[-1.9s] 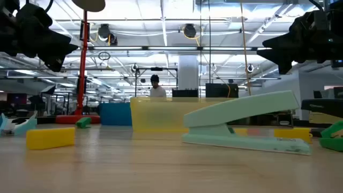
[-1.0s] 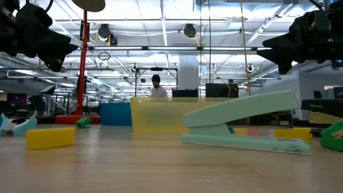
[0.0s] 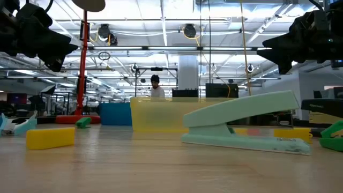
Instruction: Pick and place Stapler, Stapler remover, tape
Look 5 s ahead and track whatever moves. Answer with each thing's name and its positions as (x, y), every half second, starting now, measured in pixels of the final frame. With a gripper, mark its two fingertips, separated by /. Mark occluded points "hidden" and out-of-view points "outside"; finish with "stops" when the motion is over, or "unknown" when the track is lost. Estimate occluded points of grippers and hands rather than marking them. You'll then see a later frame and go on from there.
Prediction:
robot's left gripper: (77, 48)/(71, 42) (77, 48)/(71, 42) (77, 48)/(71, 42) (83, 43)/(79, 36) stops
robot's right gripper: (261, 47)/(257, 55) (258, 48)/(256, 58) (256, 50)/(256, 62) outside outside outside outside outside outside outside outside

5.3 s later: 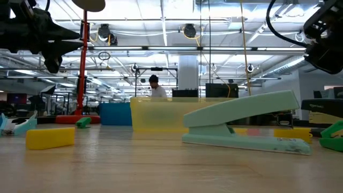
black stapler: (335, 117) (335, 117) (335, 117) (335, 117) (335, 117) (335, 117) (333, 117) (333, 117) (303, 91) (274, 65) (241, 52)
robot's left gripper: (84, 44)/(81, 36) (84, 44)/(81, 36) (84, 44)/(81, 37) (85, 46)/(83, 39) (85, 46)/(83, 39) (85, 45)/(83, 38) (85, 45)/(83, 38) (85, 44)/(83, 36) (85, 35)/(83, 26) (84, 22)/(81, 14) (98, 12)/(96, 3)
robot's right gripper: outside outside outside outside outside outside outside outside outside (299, 61)/(305, 62) (249, 66)/(252, 67)

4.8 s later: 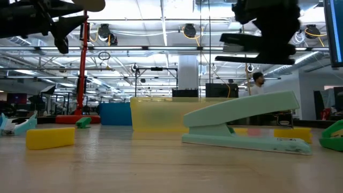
black stapler: (256, 50) (217, 55) (199, 54) (194, 52) (190, 55) (186, 58) (185, 58) (183, 58) (182, 58) (183, 59) (183, 61)
robot's left gripper: (89, 16)/(86, 7) (121, 7)/(122, 1) (153, 14)/(156, 11) (173, 17)/(177, 16) (178, 26)/(181, 24) (176, 35)/(179, 33) (180, 45)/(183, 43) (182, 46)/(184, 44) (179, 52)/(182, 50) (176, 55)/(178, 54) (177, 55)/(178, 54)
robot's right gripper: (268, 63)/(271, 63) (223, 68)/(224, 69) (211, 69)/(209, 67) (204, 65)/(202, 63) (200, 65)/(199, 63) (197, 73)/(195, 71) (195, 72)/(194, 70) stops

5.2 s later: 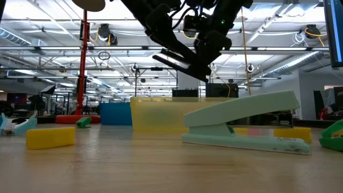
black stapler: (183, 62) (167, 72) (151, 83) (143, 90) (145, 96) (143, 105) (142, 113) hidden hidden hidden hidden
robot's left gripper: (177, 55)/(178, 54) (157, 58)/(158, 58) (138, 68)/(142, 70) (147, 85)/(149, 85) (146, 90)/(147, 90) (144, 99)/(145, 99) (144, 106)/(145, 106) (140, 105)/(142, 107) (139, 68)/(142, 64) (138, 58)/(138, 48) (122, 43)/(119, 30)
robot's right gripper: (194, 71)/(193, 70) (200, 72)/(197, 69) (203, 66)/(203, 63) (211, 70)/(210, 66) (211, 70)/(210, 66) (209, 69)/(210, 66) (208, 69)/(209, 66) (205, 68)/(207, 65) (209, 69)/(210, 66) (210, 39)/(210, 55) outside/(227, 17)

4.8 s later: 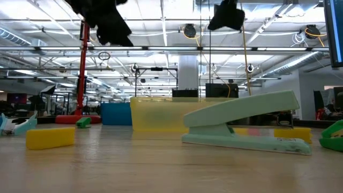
mint green stapler: (245, 123) (245, 123) (245, 123) (244, 124) (240, 124) (237, 125) (234, 126) (231, 126) (229, 126) (226, 125) (223, 123)
small yellow stapler: (293, 135) (293, 135) (293, 135) (294, 135) (296, 134) (299, 134) stops
robot's left gripper: (133, 45)/(132, 34) (104, 44)/(101, 30) stops
robot's right gripper: outside/(212, 28) outside/(242, 34) (242, 31)/(255, 69) (252, 72)/(259, 98) (251, 72)/(257, 98) (271, 110)/(272, 128) (264, 120)/(264, 135) (263, 117)/(252, 133) (259, 113)/(239, 129) (250, 114)/(228, 126) (250, 122)/(238, 126)

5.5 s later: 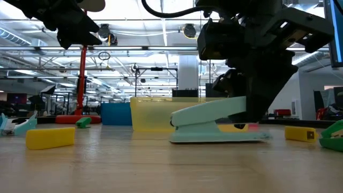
mint green stapler: (220, 122) (202, 95) (184, 68) (166, 41) (165, 41) (160, 41) (143, 52) (153, 49) (150, 78) hidden hidden
robot's left gripper: (102, 43)/(101, 30) (115, 17)/(111, 1) (135, 3)/outside (157, 27)/(156, 20) (165, 47)/(165, 42) (166, 47)/(166, 42) (143, 57)/(143, 56) (155, 53)/(157, 52) (152, 82)/(154, 81) (156, 105)/(157, 106) (153, 115)/(154, 116)
robot's right gripper: (249, 121)/(239, 124) (208, 55)/(205, 62) (184, 42)/(184, 47) (181, 45)/(183, 49) (180, 43)/(182, 48) (180, 41)/(181, 47) (197, 50)/(197, 59) (220, 44)/(219, 53) (232, 31)/(230, 41) (229, 26)/(229, 37) (229, 26)/(229, 37)

